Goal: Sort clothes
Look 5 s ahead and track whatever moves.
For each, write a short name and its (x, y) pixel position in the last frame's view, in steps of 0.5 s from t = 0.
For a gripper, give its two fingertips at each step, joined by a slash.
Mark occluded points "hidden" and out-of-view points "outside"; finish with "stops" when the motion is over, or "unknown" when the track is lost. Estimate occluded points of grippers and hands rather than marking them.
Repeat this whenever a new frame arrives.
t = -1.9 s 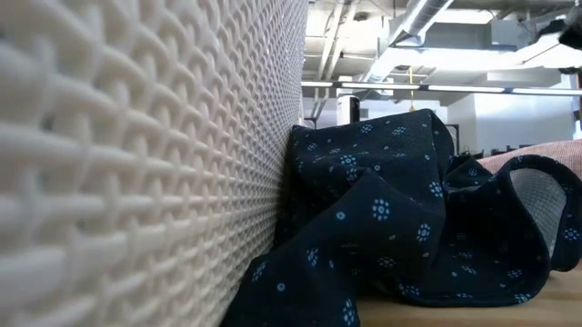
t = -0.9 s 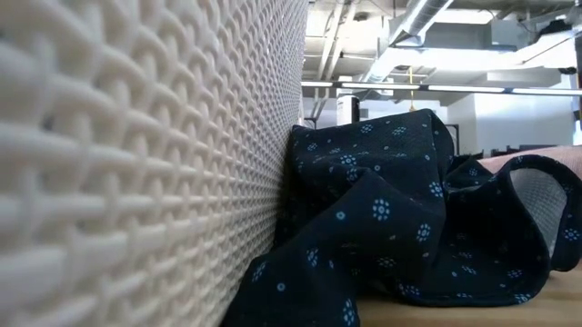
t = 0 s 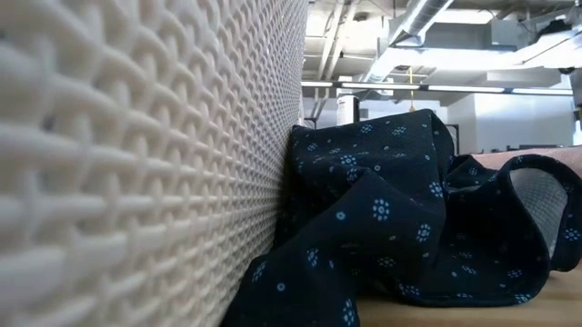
pink garment: (539, 191) (522, 123) (473, 104) (448, 96) (424, 87) (414, 84) (398, 84) (371, 84) (344, 84) stops

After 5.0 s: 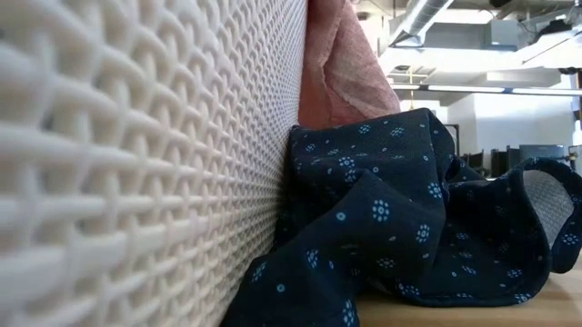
pink garment: (342, 82) (341, 79) (332, 76) (322, 74) (314, 70) (309, 62) (314, 44) (298, 32) hidden hidden hidden
black robot gripper: outside (397, 36)/(410, 9) (357, 33)/(377, 30) (310, 31)/(338, 54) (299, 29)/(319, 45) (296, 34)/(301, 38) outside outside outside outside outside

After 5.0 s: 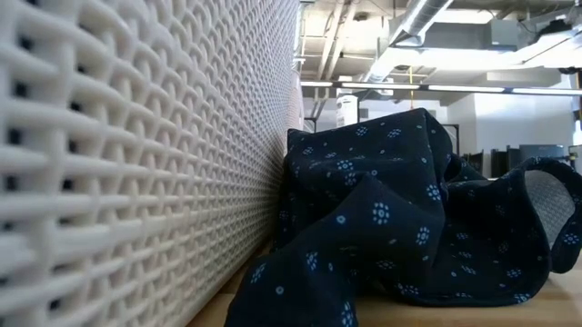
black robot gripper: outside outside outside outside (442, 119)/(447, 121) (400, 136)/(410, 142) (411, 151)/(423, 158) (401, 158)/(415, 164) (390, 165)/(407, 170) (382, 175)/(400, 178) (385, 194)/(397, 197)

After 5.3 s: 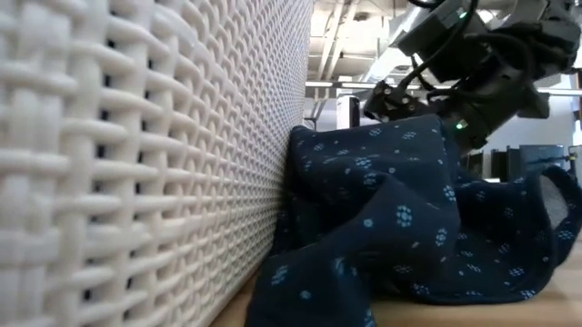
navy floral garment: (405, 227) (403, 220) (398, 183) (393, 147) (383, 116) (355, 104) (345, 101) (352, 94) (350, 77) (344, 59) (338, 36)
black robot gripper: (387, 205)/(396, 208) (391, 140)/(398, 144) outside outside outside outside outside outside outside outside outside

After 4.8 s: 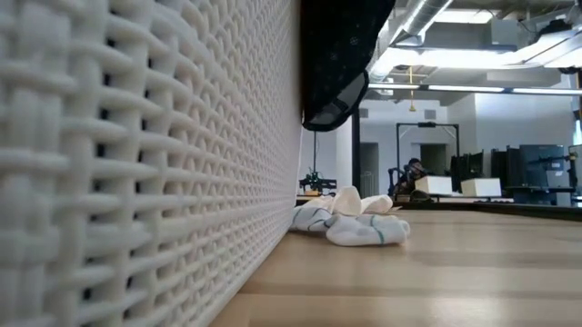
navy floral garment: (340, 47) (335, 20) (327, 13) (326, 12) (326, 12) (326, 12) (315, 3) hidden hidden hidden hidden

